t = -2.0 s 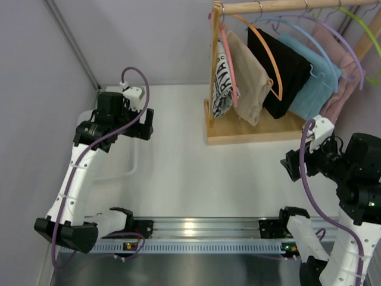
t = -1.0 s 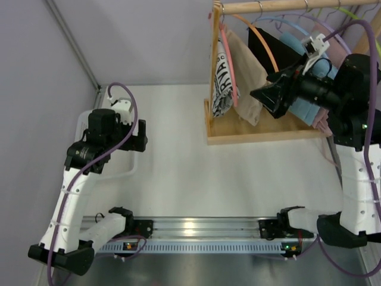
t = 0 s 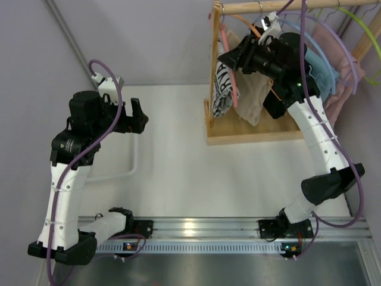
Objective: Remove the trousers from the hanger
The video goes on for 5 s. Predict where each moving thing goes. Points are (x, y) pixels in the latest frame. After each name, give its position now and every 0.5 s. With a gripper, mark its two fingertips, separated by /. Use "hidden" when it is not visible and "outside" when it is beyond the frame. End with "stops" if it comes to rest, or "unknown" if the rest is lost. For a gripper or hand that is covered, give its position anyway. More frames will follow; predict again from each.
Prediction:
black-and-white printed trousers: (224, 82) (221, 82) (223, 81) (226, 76) (230, 80) (239, 100) (248, 117) (249, 118) (248, 118) (245, 118) (244, 126)
pink hanger: (227, 58) (225, 59) (227, 59) (231, 56) (237, 60) (247, 79) (256, 97) (258, 98) (258, 100) (259, 100) (259, 107)
robot's left gripper: (123, 115)/(147, 119) (126, 115)/(149, 119) (128, 115)/(150, 119) (129, 115)/(152, 119) (133, 110)/(154, 116) (147, 105)/(166, 118) (197, 118)/(212, 140) (237, 138)/(251, 159) (236, 121)/(243, 128) (237, 119)/(237, 120) (234, 118)/(235, 119)
robot's right gripper: (220, 57)/(228, 59) (214, 52)/(218, 55) (210, 56)/(210, 56) (211, 48)/(211, 48) (222, 53)/(222, 53) (236, 86)/(236, 86) (243, 100)/(243, 100) (245, 98)/(245, 98) (246, 98)/(246, 98) (245, 99)/(245, 99) (245, 112)/(245, 112)

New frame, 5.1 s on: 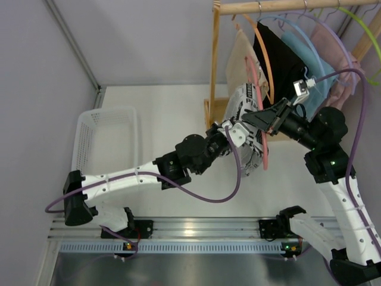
black-and-white printed trousers: (244, 127) (239, 124) (235, 106) (207, 96) (159, 98) (111, 100) (92, 84) (88, 102) (90, 126) (103, 145) (110, 145)
pink hanger: (259, 108) (251, 118) (250, 122) (248, 125) (248, 131) (248, 137) (248, 137) (248, 136) (250, 136) (251, 135) (252, 131)
robot's left gripper: (234, 118)/(235, 118) (227, 101)/(228, 101) (217, 66)/(218, 67) (168, 21)/(169, 22) outside (56, 9)/(57, 9) (53, 9)/(54, 9) (55, 46)/(56, 46) (66, 96)/(66, 96) (84, 109)/(84, 109) (100, 115)/(108, 116)
robot's right gripper: (245, 114)/(245, 114) (237, 120)/(237, 120) (236, 121)/(236, 121) (234, 132)/(234, 132) (234, 140)/(234, 140) (234, 140)/(235, 140) (234, 139)/(234, 139) (234, 139)/(234, 139) (235, 140)/(236, 140) (236, 139)/(236, 139) (238, 137)/(239, 137)

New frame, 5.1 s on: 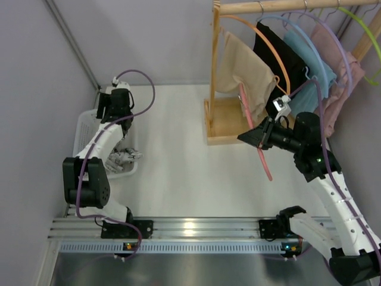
pink hanger: (253, 130) (257, 126) (253, 109) (246, 88) (237, 65) (233, 57) (230, 60) stops
beige trousers: (246, 74) (247, 73) (243, 74) (242, 77) (243, 79) (242, 78) (244, 79) (239, 79) (242, 80) (244, 78) (246, 79)
orange hanger: (258, 48) (260, 49) (257, 51) (255, 54) (251, 56) (249, 57) (249, 57) (248, 57) (250, 57) (252, 56) (255, 55)
robot's left gripper: (98, 111)/(113, 113) (89, 105)/(114, 106) (99, 102)/(126, 106) (100, 100)/(127, 105) (101, 100)/(127, 104) (101, 101)/(128, 105) stops
robot's right gripper: (239, 136)/(239, 136) (243, 131)/(243, 131) (236, 110)/(236, 110) (232, 91)/(232, 91) (219, 63)/(219, 63) (217, 52)/(217, 52) (215, 48)/(216, 56) (225, 54)/(230, 67) (230, 75)/(239, 83) (265, 56)/(276, 60) (264, 51)/(271, 58)

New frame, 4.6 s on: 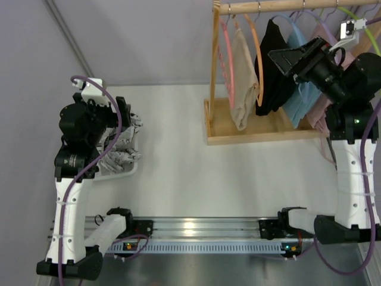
beige trousers: (243, 80) (246, 79) (246, 77) (248, 82) (247, 75) (253, 88) (261, 109) (267, 123) (271, 126) (271, 126) (268, 124)
orange hanger: (252, 56) (256, 55) (255, 55) (255, 56) (259, 52) (264, 67) (273, 88) (282, 103) (286, 107) (287, 107) (284, 106)
robot's left gripper: (103, 102)/(129, 105) (103, 103)/(129, 106) (103, 104)/(129, 108) (104, 105)/(130, 108) (106, 103)/(132, 107) (116, 105)/(140, 114) (163, 116)/(179, 135) (227, 143)/(238, 167) (256, 154)/(269, 179) (258, 144)/(273, 166) (243, 133)/(258, 153)
robot's right gripper: (271, 52)/(281, 57) (263, 49)/(270, 56) (246, 50)/(249, 55) (245, 48)/(245, 49) (248, 38)/(248, 38) (255, 58)/(255, 58) (265, 84)/(265, 84) (275, 95)/(275, 95) (277, 95)/(277, 95) (278, 96)/(278, 96) (275, 94)/(275, 95)

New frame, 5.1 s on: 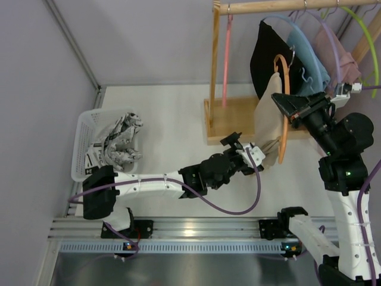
pink hanger: (227, 59) (223, 58) (226, 59) (224, 59) (223, 59) (222, 59) (223, 57) (219, 57) stops
beige trousers: (267, 123) (265, 121) (264, 121) (260, 130) (260, 134) (252, 114) (221, 97) (181, 92) (140, 106) (112, 94) (87, 110)
orange hanger: (283, 105) (281, 104) (279, 104) (272, 115) (267, 129) (266, 134) (265, 140) (265, 144) stops
robot's left gripper: (242, 134)/(257, 154) (245, 130)/(257, 146) (254, 139)/(254, 139) (251, 119)/(251, 119) (243, 95)/(243, 95) (248, 72)/(248, 72) (214, 21)/(215, 21) outside outside outside outside
robot's right gripper: (274, 94)/(274, 94) (273, 93)/(273, 94) (272, 93)/(272, 94) (264, 104)/(264, 105) (258, 117)/(258, 117) (256, 123)/(256, 123) (254, 133)/(254, 133) (254, 138)/(254, 138) stops

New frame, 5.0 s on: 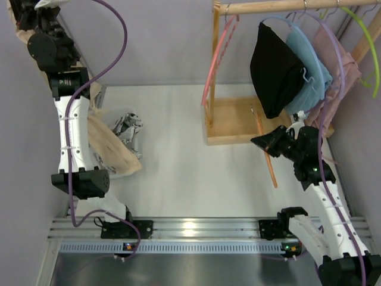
pink hanger: (218, 57) (223, 58) (222, 58) (223, 58) (227, 58) (225, 58) (228, 58) stops
beige trousers: (85, 111) (103, 126) (105, 150) (109, 150) stops
orange hanger: (265, 144) (266, 144) (267, 143) (268, 141) (274, 135) (270, 115) (263, 78) (256, 64) (251, 59) (244, 58) (241, 58)
robot's left gripper: outside (26, 63)/(27, 63) (51, 108)/(51, 108) (81, 118)/(87, 119) (72, 115)/(98, 115) (81, 98)/(109, 100) (83, 95)/(111, 98) (83, 95)/(111, 98) (83, 95)/(111, 98) (86, 98)/(113, 100) (96, 100)/(120, 101)
robot's right gripper: (253, 139)/(253, 139) (253, 140)/(254, 140) (254, 138)/(254, 138) (255, 135)/(256, 136) (260, 131)/(261, 131) (258, 108)/(258, 109) (255, 66)/(255, 66) (244, 52)/(245, 53) (241, 45)/(241, 45) (237, 44)/(239, 53) (249, 53)/(257, 63)

